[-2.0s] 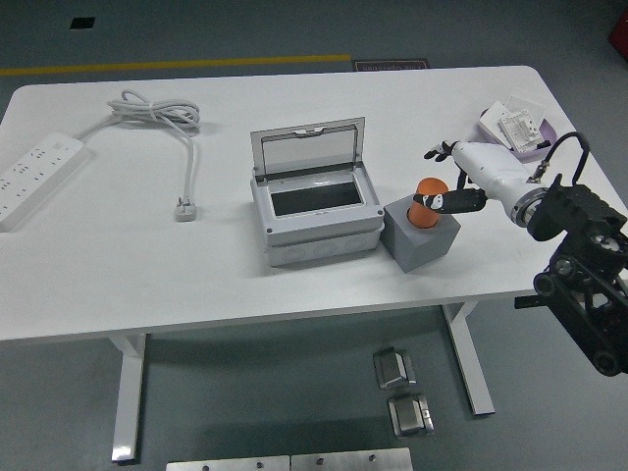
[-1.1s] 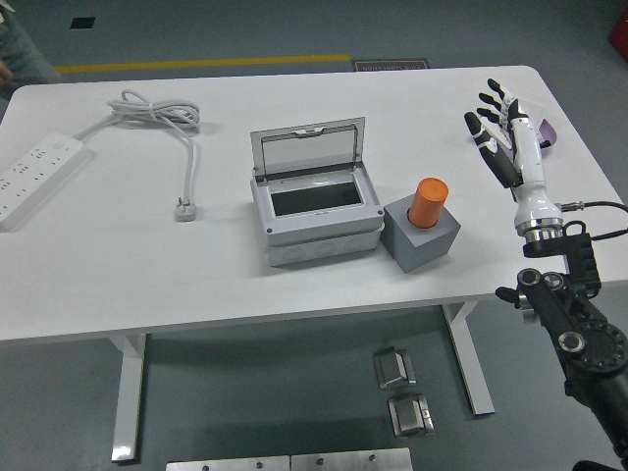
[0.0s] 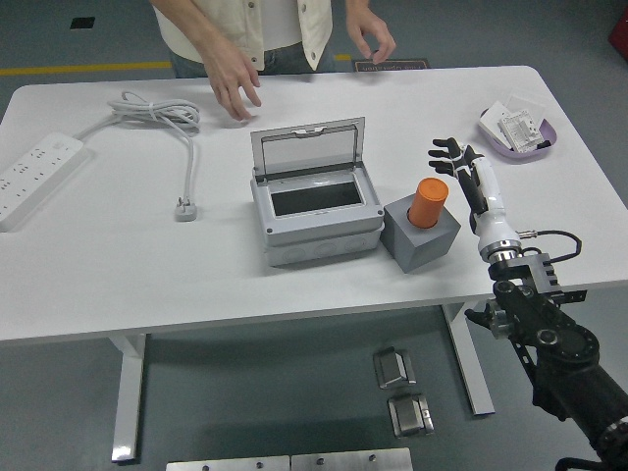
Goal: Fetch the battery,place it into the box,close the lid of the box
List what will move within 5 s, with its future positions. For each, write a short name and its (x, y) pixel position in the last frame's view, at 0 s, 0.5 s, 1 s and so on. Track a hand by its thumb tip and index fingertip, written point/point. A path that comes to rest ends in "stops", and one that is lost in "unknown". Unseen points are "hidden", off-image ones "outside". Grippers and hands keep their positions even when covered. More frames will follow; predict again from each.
orange cylindrical battery: (428, 203) (428, 203) (428, 203) (427, 203) (427, 203) (426, 204) (427, 204) (428, 204) (428, 199) (430, 184) (396, 154)
white and black robot hand: (460, 172)/(434, 141) (442, 176)/(416, 146) (426, 185)/(408, 153) (415, 198)/(409, 156) (411, 205)/(409, 159) (410, 208)/(408, 162) (412, 207)/(410, 167) (413, 206)/(410, 170) (414, 199)/(410, 167) (414, 184)/(409, 153) (375, 165)/(365, 130)
human hand on the left: (258, 85)/(259, 104) (258, 93)/(244, 116) (262, 112)/(243, 140) (281, 114)/(272, 134) (290, 126)/(291, 151) (293, 135)/(295, 163) stops
human hand on the right: (369, 56)/(376, 62) (353, 104)/(369, 143) (352, 104)/(368, 143) (338, 114)/(357, 132) (321, 123)/(328, 143) (315, 129)/(322, 156) (313, 130)/(317, 162) stops

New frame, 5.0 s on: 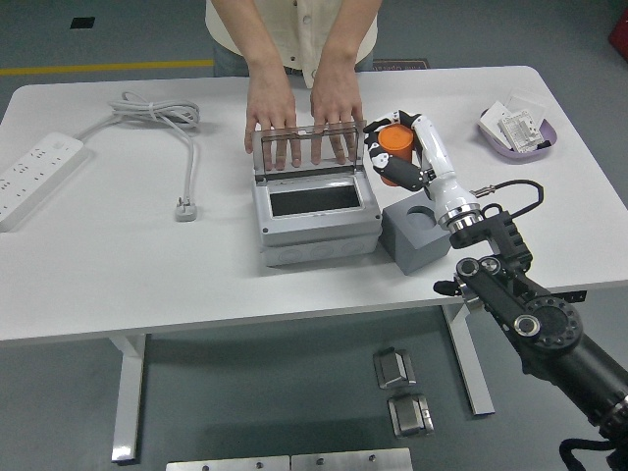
orange cylindrical battery: (396, 154) (341, 162) (328, 171) (328, 177) (330, 186) (331, 195) (341, 196) (342, 196) (344, 196) (332, 187) (310, 196)
white and black robot hand: (375, 165)/(365, 130) (315, 181)/(302, 152) (304, 190)/(293, 156) (304, 196)/(298, 150) (299, 201)/(295, 159) (287, 203)/(286, 166) (274, 203)/(281, 165) (274, 188)/(283, 152) (282, 144)/(293, 111) (296, 117)/(308, 86) (305, 112)/(317, 84)
human hand on the right: (315, 131)/(316, 163) (315, 131)/(316, 163) (315, 131)/(316, 163) (315, 131)/(316, 163) (315, 131)/(316, 163) (315, 131)/(316, 163) (329, 134)/(331, 164) (383, 153)/(388, 170) (381, 166)/(378, 187) (387, 166)/(380, 182) (371, 141)/(371, 155)

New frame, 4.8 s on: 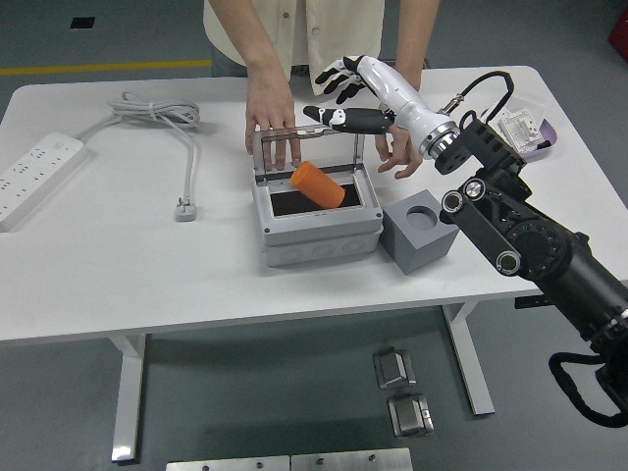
orange cylindrical battery: (318, 185) (299, 211) (294, 214) (291, 219) stops
transparent hinged box lid: (309, 149) (309, 149) (309, 149) (309, 149) (309, 149) (309, 149) (309, 151) (309, 153) (309, 155) (310, 163) (311, 171)
white and black robot hand: (304, 110)/(317, 80) (305, 115)/(318, 88) (314, 119)/(328, 92) (331, 117)/(345, 95) (346, 118)/(360, 96) (337, 123)/(351, 103) (323, 133)/(337, 113) (311, 142)/(324, 118) (307, 150)/(318, 123) (302, 173)/(313, 142) (301, 187)/(310, 156)
human hand on the right: (385, 159)/(379, 171) (350, 113)/(359, 131) (321, 125)/(327, 154) (314, 126)/(321, 160) (315, 126)/(321, 160) (315, 126)/(321, 160) (316, 126)/(321, 160) (317, 126)/(321, 160) (316, 125)/(319, 158) (315, 123)/(318, 154) (314, 118)/(319, 151)

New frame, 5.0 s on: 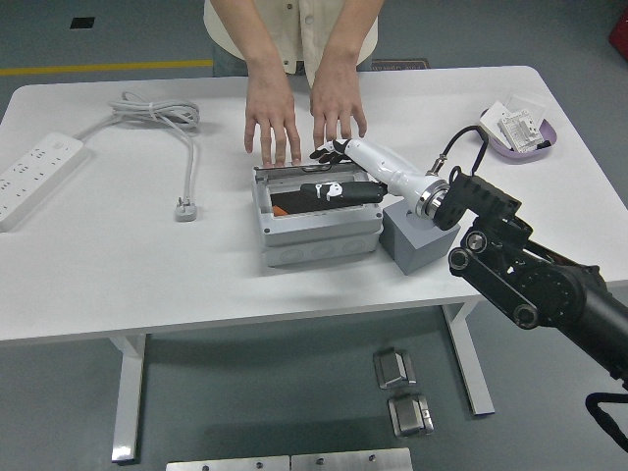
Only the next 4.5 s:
transparent hinged box lid: (311, 171) (314, 186) (317, 195) stops
white and black robot hand: (301, 187)/(310, 156) (300, 195)/(308, 163) (311, 188)/(320, 157) (349, 151)/(362, 122) (421, 93)/(436, 62) (516, 69)/(533, 42) (552, 80)/(568, 59) (556, 127)/(553, 89) (571, 148)/(547, 103) (575, 138)/(537, 89)
human hand on the left: (291, 133)/(296, 164) (285, 122)/(293, 150) (237, 95)/(239, 112) (87, 59)/(90, 71) outside outside outside outside outside outside

